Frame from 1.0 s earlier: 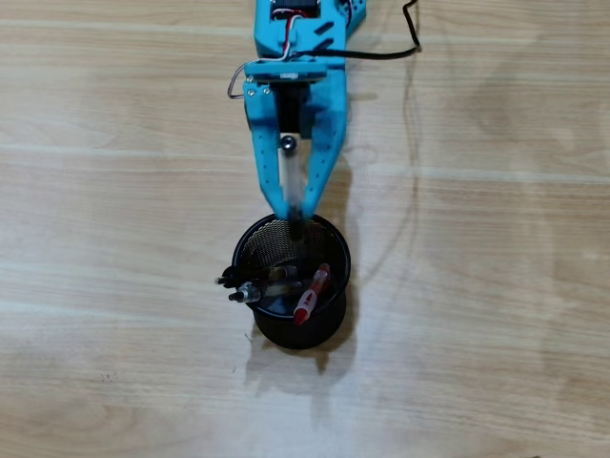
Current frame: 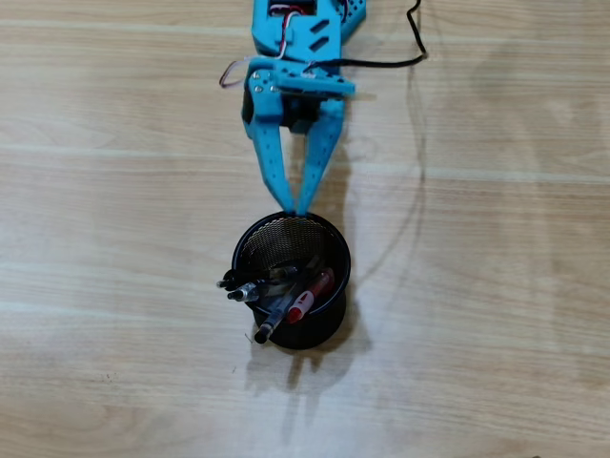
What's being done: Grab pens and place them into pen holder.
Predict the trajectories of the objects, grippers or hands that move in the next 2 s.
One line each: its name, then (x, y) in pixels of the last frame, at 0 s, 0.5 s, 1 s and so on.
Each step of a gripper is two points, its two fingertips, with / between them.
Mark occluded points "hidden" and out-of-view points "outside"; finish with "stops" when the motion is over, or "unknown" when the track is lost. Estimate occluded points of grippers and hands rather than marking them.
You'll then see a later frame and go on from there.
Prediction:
blue robot gripper: (290, 212)/(300, 214) (312, 140)/(316, 139) (324, 101)/(323, 97) (319, 112)/(318, 107) (314, 122)/(314, 116)

